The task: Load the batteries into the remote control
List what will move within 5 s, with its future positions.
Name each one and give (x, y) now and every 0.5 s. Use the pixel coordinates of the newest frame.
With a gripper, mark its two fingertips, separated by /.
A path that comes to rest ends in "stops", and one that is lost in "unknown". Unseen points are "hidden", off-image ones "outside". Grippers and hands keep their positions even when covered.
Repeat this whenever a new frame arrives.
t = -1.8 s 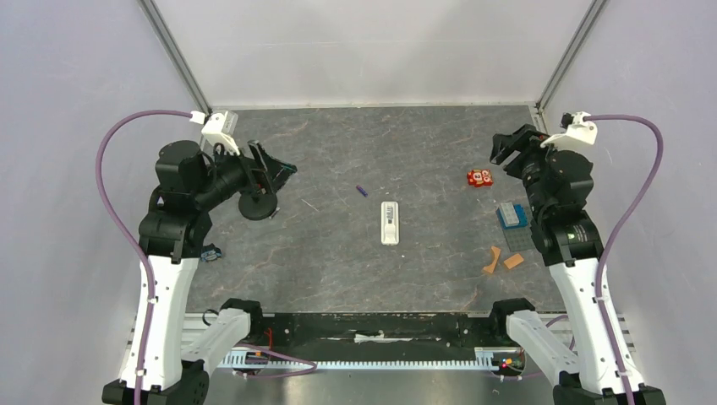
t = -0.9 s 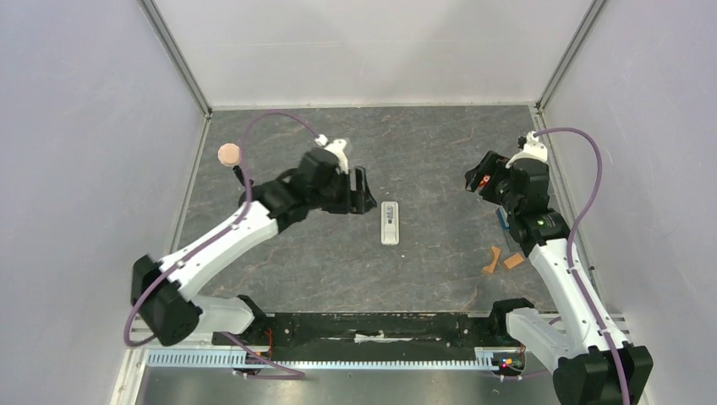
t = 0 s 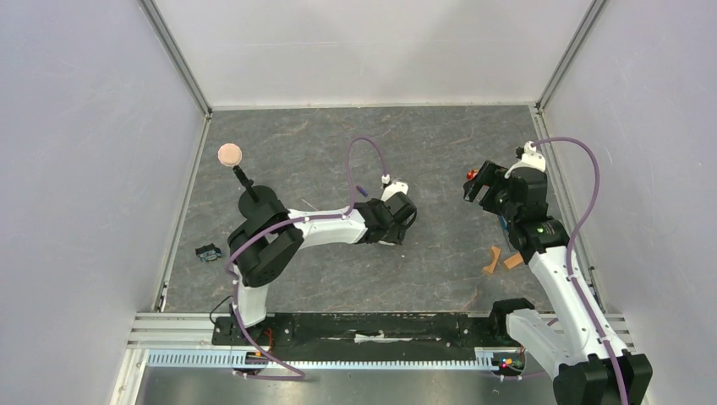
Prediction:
white remote control: (390, 223) (405, 236) (405, 243) (403, 244) stops
white battery cover with label: hidden (412, 230) hidden (409, 239) stops
robot's left gripper: (379, 230)/(397, 234) (391, 237)/(401, 247) (391, 242)/(396, 257) (377, 238)/(387, 260) (338, 233)/(362, 243) (341, 244)/(363, 248) (351, 249)/(369, 248) (364, 246)/(379, 244) stops
robot's right gripper: (466, 184)/(493, 194) (459, 196)/(484, 205) (434, 235)/(455, 240) (420, 241)/(432, 245) (415, 237)/(433, 244) (413, 237)/(424, 240) (411, 243)/(426, 247) (414, 235)/(423, 237) (412, 240)/(416, 241) stops

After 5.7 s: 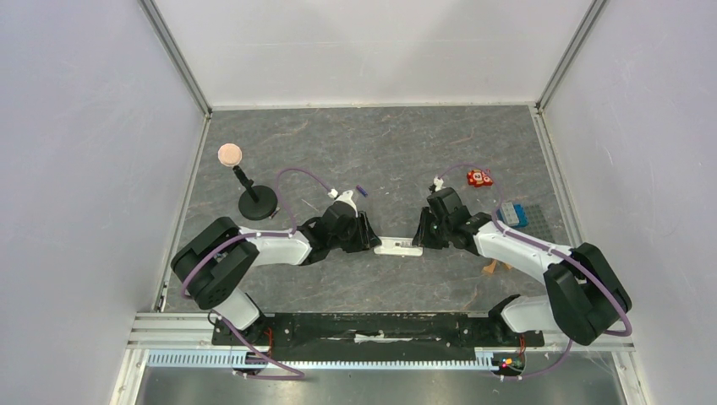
white battery cover with label: (406, 244) (406, 244) (406, 244) (407, 242) (410, 239) (412, 236) (423, 234) (437, 232) (443, 234) stops
robot's left gripper: (370, 243)/(379, 242) (373, 243)/(381, 241) (375, 243)/(381, 242) (375, 242)/(381, 241) (374, 242)/(381, 241) (374, 242)/(381, 241) (375, 242)/(381, 241) (374, 242)/(380, 241) (361, 244)/(370, 243) (350, 235)/(363, 234) (318, 228)/(339, 228)
robot's right gripper: (414, 242)/(418, 243) (412, 243)/(415, 244) (410, 243)/(413, 243) (410, 242)/(412, 243) (411, 240)/(414, 241) (415, 228)/(423, 230) (425, 227)/(435, 229) (436, 226)/(451, 229) (441, 231)/(458, 234) (409, 223)/(435, 220) (389, 246)/(403, 221)

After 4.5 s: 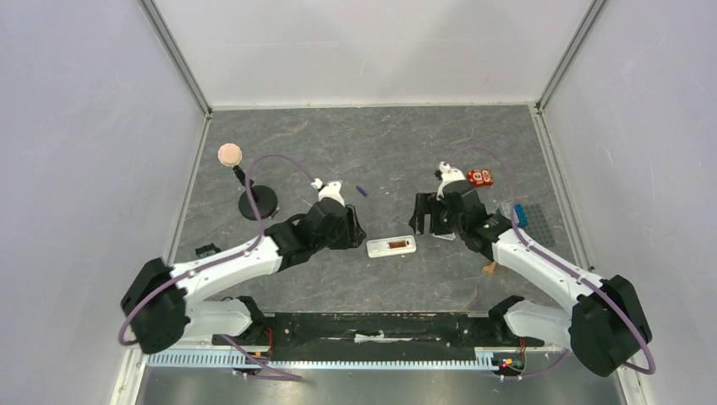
white remote control: (392, 246) (392, 246) (392, 245) (390, 241) (379, 220) (362, 207) (353, 205) (350, 209) (330, 218) (319, 222) (315, 224)
robot's left gripper: (350, 235)/(364, 235) (318, 228)/(340, 228) (314, 212)/(337, 212) (308, 203)/(331, 200) (326, 207)/(346, 204) (346, 199)/(363, 197) (344, 197)/(360, 192) (346, 192)/(350, 191) (328, 203)/(332, 201) (310, 206)/(315, 205) (312, 206)/(317, 205)
robot's right gripper: (410, 223)/(436, 220) (389, 245)/(404, 221) (397, 262)/(401, 234) (396, 246)/(398, 233) (378, 222)/(387, 211) (358, 212)/(368, 204) (351, 215)/(361, 208) (348, 218)/(359, 211) (344, 208)/(364, 201) (358, 194)/(371, 189) (364, 191)/(375, 185)

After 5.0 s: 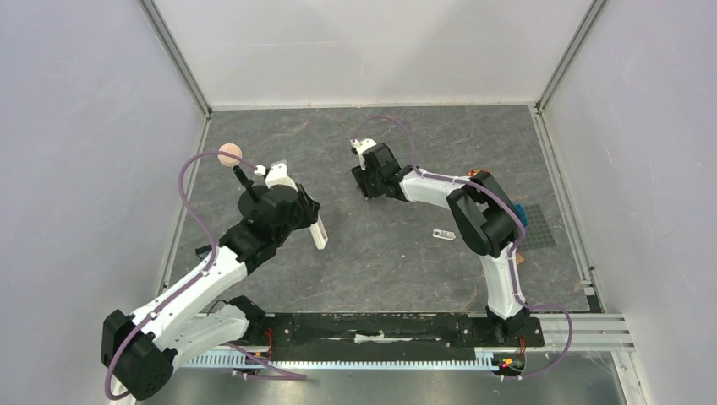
white remote control: (315, 224) (318, 224) (318, 223) (340, 222) (364, 222) (388, 222) (392, 215) (395, 213) stops
purple battery: hidden hidden (357, 186) (366, 194) (375, 201) (384, 208) (400, 217) stops
robot's left gripper: (311, 206)/(316, 204) (317, 206)/(321, 205) (317, 205)/(322, 204) (347, 196)/(351, 197) (371, 195)/(373, 197) (389, 201)/(391, 201) (392, 195)/(394, 195) (395, 194)/(397, 193) stops
robot's right gripper: (364, 191)/(375, 185) (364, 189)/(365, 189) (361, 187)/(361, 187) (381, 221)/(381, 221) (389, 228)/(389, 228) (388, 210)/(388, 209) (404, 218)/(405, 218) stops

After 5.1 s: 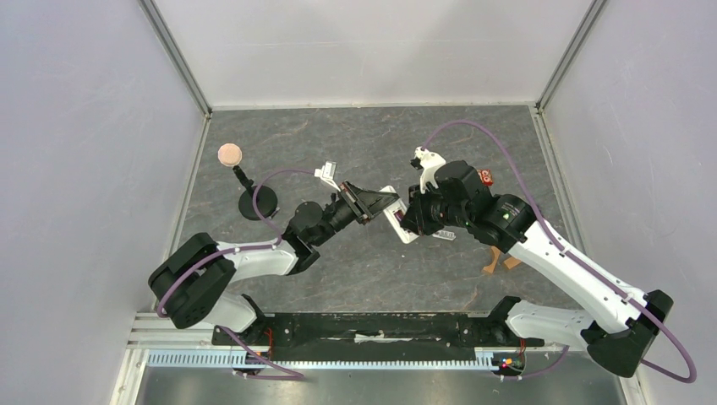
white remote control: (398, 215) (397, 213) (399, 210) (393, 200) (388, 191) (385, 188) (385, 187) (386, 187) (387, 188) (391, 198) (394, 207)
purple battery: (401, 217) (401, 215) hidden hidden (393, 194) (391, 189) (391, 188) (391, 189) (392, 191) (397, 203) (400, 213)
robot's left gripper: (397, 196)/(398, 195) (395, 194)/(396, 193) (396, 191)/(396, 190) (389, 184)/(388, 182) (378, 171)/(375, 168) (377, 169)/(374, 167) (378, 169)/(374, 167) (381, 167)/(378, 165) (380, 166)/(379, 165) (382, 167)/(381, 167) (388, 185)/(388, 185)
robot's right gripper: (401, 223)/(403, 222) (400, 221)/(404, 219) (394, 212)/(404, 209) (399, 198)/(417, 193) (402, 186)/(422, 183) (396, 193)/(410, 191) (396, 193)/(406, 192) (398, 193)/(406, 192) (398, 200)/(405, 200) (399, 202)/(406, 203) (393, 204)/(410, 200)

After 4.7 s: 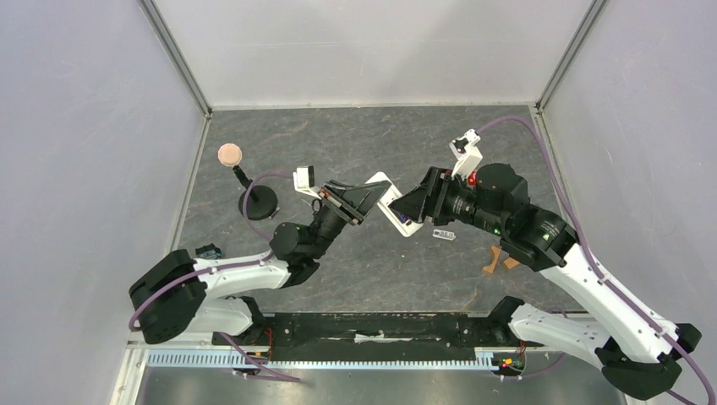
white remote control: (394, 205) (394, 208) (394, 212) (393, 215) (394, 216) (396, 218) (398, 219) (364, 223) (300, 227) (247, 225) (233, 223)
purple battery: (400, 211) (399, 215) (398, 219) (398, 222) (399, 222) (401, 224) (402, 226) (369, 229) (305, 234) (253, 231) (240, 230)
robot's left gripper: (390, 181)/(389, 181) (389, 188)/(389, 189) (393, 191)/(393, 192) (389, 193)/(390, 192) (390, 194)/(392, 193) (392, 195)/(394, 195) (394, 196)/(396, 196) (362, 199)/(365, 198) (295, 207)/(300, 206) (236, 202)/(242, 201) (226, 202)/(232, 200)
robot's right gripper: (393, 202)/(408, 202) (396, 205)/(413, 196) (398, 207)/(409, 198) (398, 213)/(410, 201) (397, 214)/(407, 205) (398, 216)/(406, 210) (398, 218)/(407, 211) (398, 201)/(416, 193) (355, 214)/(378, 202) (275, 230)/(294, 208) (263, 227)/(281, 205)

